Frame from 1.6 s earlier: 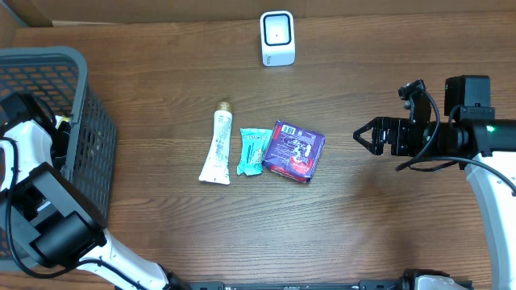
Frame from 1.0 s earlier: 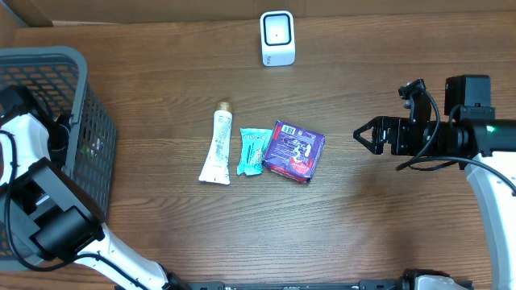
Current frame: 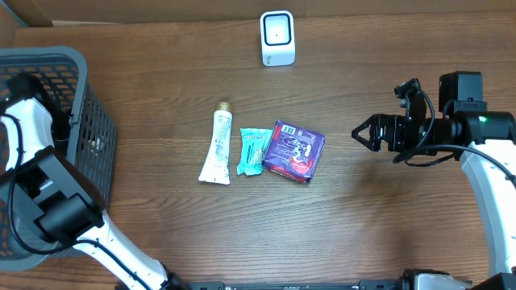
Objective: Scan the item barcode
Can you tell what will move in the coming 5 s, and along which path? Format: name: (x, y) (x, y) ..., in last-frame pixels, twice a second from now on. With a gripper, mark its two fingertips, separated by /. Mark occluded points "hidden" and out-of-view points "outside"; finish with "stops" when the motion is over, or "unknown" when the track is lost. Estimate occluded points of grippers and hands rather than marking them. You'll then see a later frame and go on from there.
robot's left gripper: (92, 141)/(92, 140) (41, 101)/(42, 99) (104, 60)/(106, 59) (214, 93)/(215, 94) (213, 139)/(225, 144) (218, 120)/(238, 125) (173, 61)/(215, 54) (161, 64)/(217, 57) (87, 67)/(142, 44) (72, 73)/(119, 46) (76, 73)/(123, 47)
robot's right gripper: (353, 135)/(382, 138) (353, 134)/(382, 137) (353, 133)/(382, 135) (353, 133)/(382, 135) (353, 132)/(382, 134) (353, 130)/(382, 132) (341, 127)/(371, 135) (305, 154)/(334, 168) (294, 154)/(320, 171) (297, 157)/(312, 168) (302, 163)/(317, 167)

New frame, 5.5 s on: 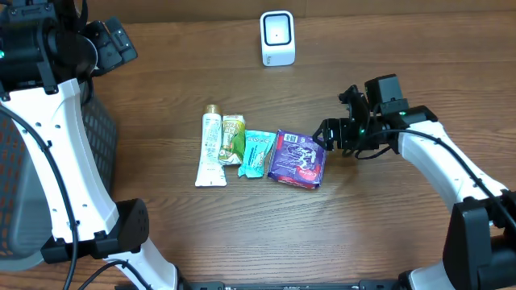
purple package: (298, 160) (298, 160) (302, 154) (307, 140) (308, 136) (301, 129) (301, 127) (307, 116) (290, 92) (297, 66) (296, 36)
teal packet: (256, 153) (256, 153) (256, 153) (256, 153) (256, 153) (258, 147) stops
robot's right gripper: (313, 139)/(342, 141) (290, 189)/(321, 196) (314, 181)/(351, 183) (332, 150)/(365, 159) (319, 139)/(343, 150) (310, 135)/(322, 141) (317, 138)/(318, 138) (332, 121)/(333, 121) (308, 107)/(309, 107) (328, 74)/(329, 74) outside

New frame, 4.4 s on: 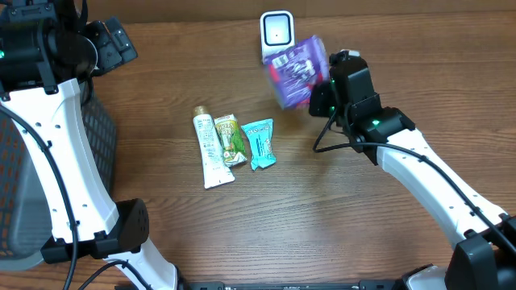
purple package: (298, 72) (297, 42) (296, 12) (296, 0) (296, 0) (294, 0) (284, 7) (286, 31) (325, 61) (395, 87) (440, 112)
robot's right gripper: (319, 87)/(321, 87) (350, 3)/(352, 3) outside (301, 9)/(301, 8) outside outside outside (276, 32)/(277, 31) (329, 81)/(331, 82) (413, 107)/(413, 108) (443, 128)/(449, 146)

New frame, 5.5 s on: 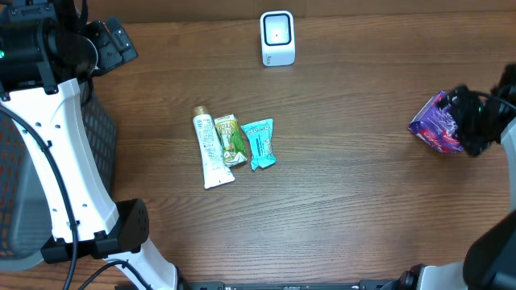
robot's right gripper: (433, 98)/(457, 131) (297, 105)/(330, 112) (260, 137)/(284, 139) (252, 140)/(272, 144) (263, 144)/(263, 144) (318, 127)/(319, 127) (345, 130)/(345, 130) (299, 156)/(317, 149) (290, 120)/(306, 118) (317, 132)/(317, 132) (317, 146)/(320, 146)

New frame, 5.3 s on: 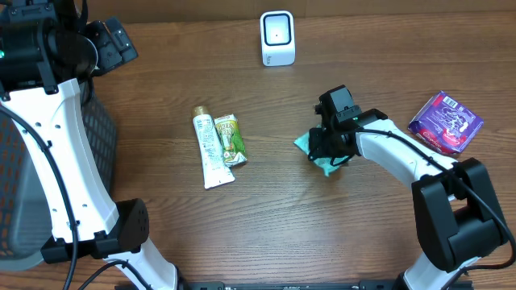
teal packet: (322, 152) (323, 156) (323, 160) (322, 161) (314, 152) (314, 152) (314, 151) (313, 142) (311, 134) (311, 123) (318, 100)
robot's right gripper: (312, 150)/(322, 150) (325, 137)/(352, 144) (341, 162)/(369, 174) (339, 173)/(350, 178) (341, 135)/(341, 135) (339, 138)/(360, 145) (325, 149)/(340, 154) (316, 151)/(323, 153) (322, 154)/(322, 154) (328, 112)/(328, 112) (338, 103)/(338, 103)

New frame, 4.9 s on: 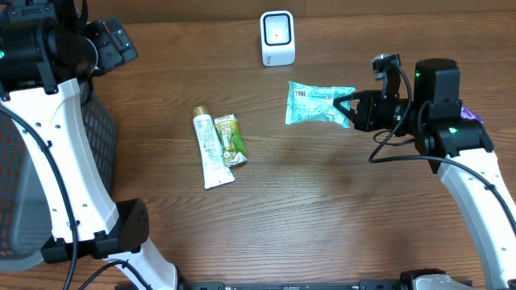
teal packet: (318, 105) (316, 79) (310, 10) hidden (284, 6) (285, 8) (285, 10) hidden hidden hidden (429, 120)
robot's right gripper: (337, 103)/(337, 103) (329, 83)/(330, 83) (318, 8)/(318, 8) outside (288, 7)/(288, 7) (287, 11)/(287, 11) (286, 10)/(286, 10) (274, 21)/(274, 21) (275, 57)/(275, 57) (332, 94)/(332, 94) (449, 123)/(449, 123)

